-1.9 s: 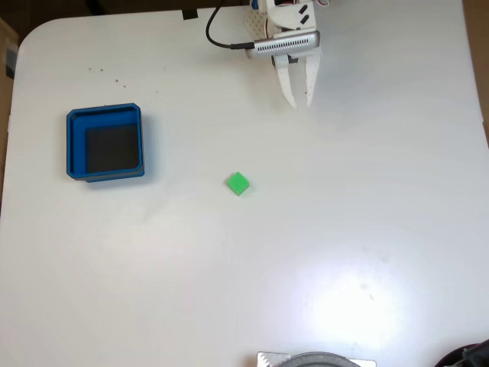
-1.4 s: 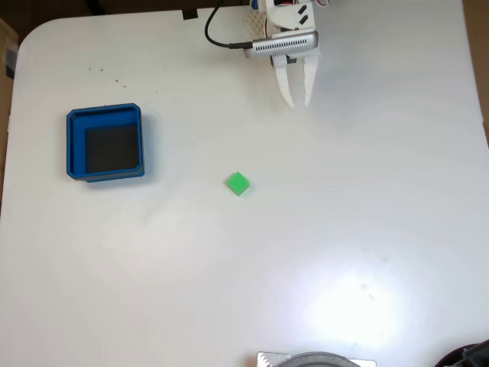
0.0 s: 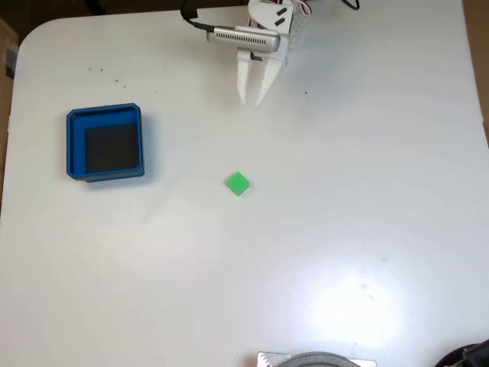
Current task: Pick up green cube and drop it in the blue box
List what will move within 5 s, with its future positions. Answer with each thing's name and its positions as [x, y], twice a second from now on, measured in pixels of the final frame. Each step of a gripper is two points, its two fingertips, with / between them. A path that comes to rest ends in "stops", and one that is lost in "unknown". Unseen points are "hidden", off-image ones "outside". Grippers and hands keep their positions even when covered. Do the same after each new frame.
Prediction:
gripper: [252, 105]/[251, 105] [246, 110]/[244, 110] [240, 146]/[238, 146] [240, 165]/[238, 165] [237, 187]/[236, 187] [237, 188]/[235, 187] [235, 187]/[223, 184] [237, 180]/[223, 175] [239, 181]/[226, 175] [250, 184]/[237, 177] [248, 194]/[232, 186]

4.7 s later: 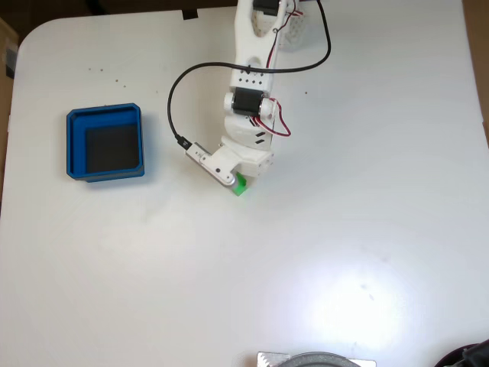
green cube: [238, 183] [238, 183] [238, 183] [225, 182] [213, 180] [201, 178] [164, 162] [128, 145] [101, 134] [105, 137] [109, 140]
gripper: [249, 187]/[235, 180] [248, 194]/[232, 186] [249, 194]/[233, 185] [249, 193]/[243, 190] [248, 193]/[243, 191] [209, 183]/[203, 181] [153, 160]/[148, 156] [99, 138]/[94, 133] [108, 146]/[104, 142] stops

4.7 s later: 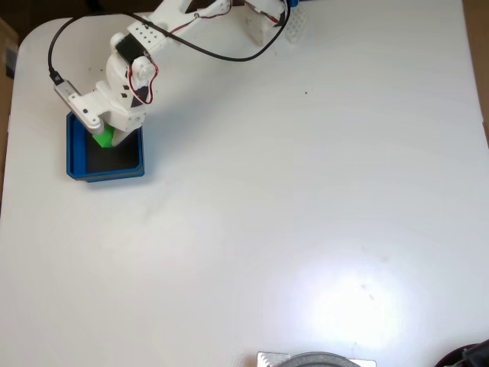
green cube: [104, 136] [113, 143] [117, 143] [121, 142] stops
gripper: [110, 146]/[106, 142] [110, 146]/[105, 141] [109, 145]/[104, 140] [81, 115]/[75, 109] [100, 73]/[94, 67] [150, 65]/[144, 60] [175, 73]/[169, 68] [187, 75]/[181, 70] [195, 84]/[189, 79] [259, 110]/[251, 109] [294, 111]/[286, 112]

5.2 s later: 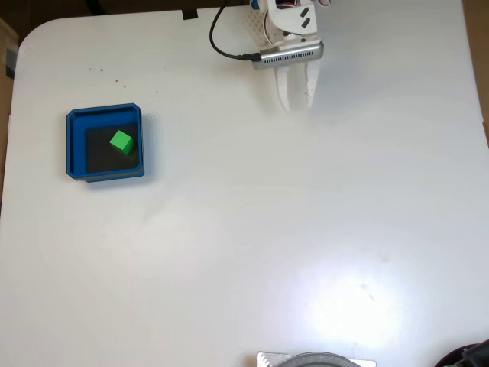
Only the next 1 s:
gripper: [305, 109]/[298, 110] [308, 108]/[307, 108] [308, 107]/[308, 108]

